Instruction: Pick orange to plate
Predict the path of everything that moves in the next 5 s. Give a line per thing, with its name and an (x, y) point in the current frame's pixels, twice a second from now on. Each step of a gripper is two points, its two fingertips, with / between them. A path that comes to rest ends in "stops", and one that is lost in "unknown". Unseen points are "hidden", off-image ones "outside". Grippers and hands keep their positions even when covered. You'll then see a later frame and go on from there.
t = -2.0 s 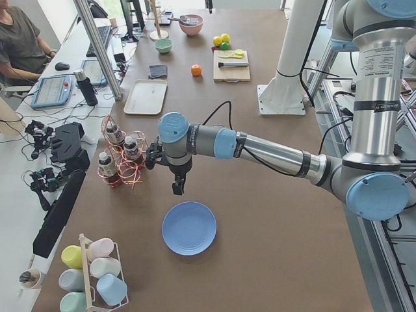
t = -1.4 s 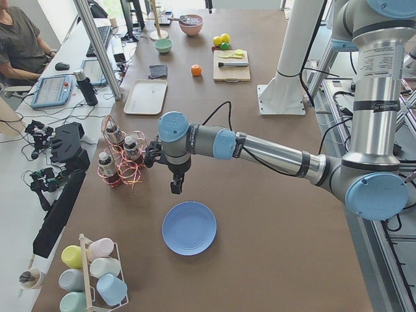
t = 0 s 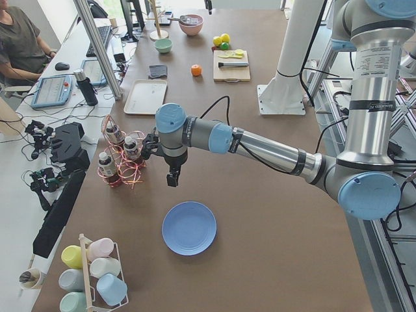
blue plate: (189, 228) (189, 228) (189, 228) (189, 228) (189, 228) (189, 228) (189, 228) (189, 228) (187, 224) (186, 221) (185, 211)
robot's left gripper: (176, 184)/(182, 164) (176, 185)/(182, 165) (177, 187)/(183, 166) (179, 188)/(185, 168) (182, 199)/(187, 178) (181, 242)/(187, 220) (183, 262)/(189, 239) (183, 266)/(188, 243) (183, 264)/(188, 243) (184, 259)/(187, 246) (177, 236)/(177, 235)

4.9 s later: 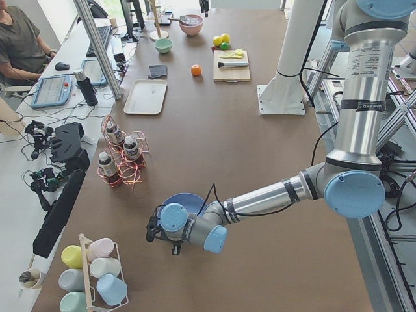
blue plate: (185, 218) (185, 181) (185, 143) (186, 109) (196, 104) (207, 98) (213, 95) stops
orange fruit: (196, 70) (196, 70) (196, 70) (196, 70) (196, 70) (196, 70) (196, 70) (196, 70) (195, 70) (194, 71) (203, 81)
robot's left gripper: (179, 242)/(179, 242) (170, 199)/(170, 198) (184, 146)/(184, 146) (197, 121)/(197, 121) (209, 112)/(209, 112) (216, 109)/(216, 109) (219, 108)/(219, 108) (219, 108)/(219, 107) (219, 108)/(219, 107) (219, 111)/(216, 101) (201, 130)/(200, 119)
robot's right gripper: (206, 17)/(203, 12) (198, 21)/(195, 16) (194, 35)/(192, 29) (194, 54)/(193, 48) (198, 66)/(197, 59) (199, 71)/(199, 64) (199, 73)/(198, 65) (197, 74)/(197, 67) (195, 74)/(195, 67) (193, 73)/(193, 67) (203, 85)/(205, 80)

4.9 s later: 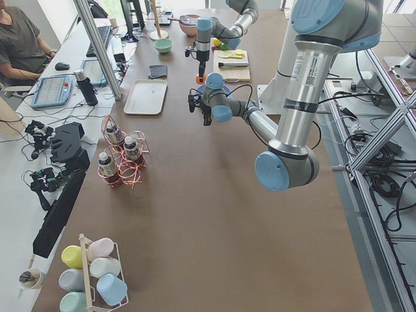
orange fruit: (202, 79) (210, 89) (214, 94) stops
robot's left gripper: (206, 124)/(204, 114) (192, 141)/(192, 129) (191, 141)/(191, 129) (190, 140)/(190, 128) (179, 153)/(181, 140) (163, 189)/(168, 172) (169, 242)/(175, 215) (186, 261)/(189, 233) (189, 265)/(193, 237) stops
robot's right gripper: (199, 81)/(201, 76) (212, 96)/(213, 90) (212, 99)/(213, 92) (212, 98)/(213, 90) (204, 77)/(204, 70) (199, 40)/(197, 34) (206, 16)/(202, 10) (209, 11)/(205, 6) stops

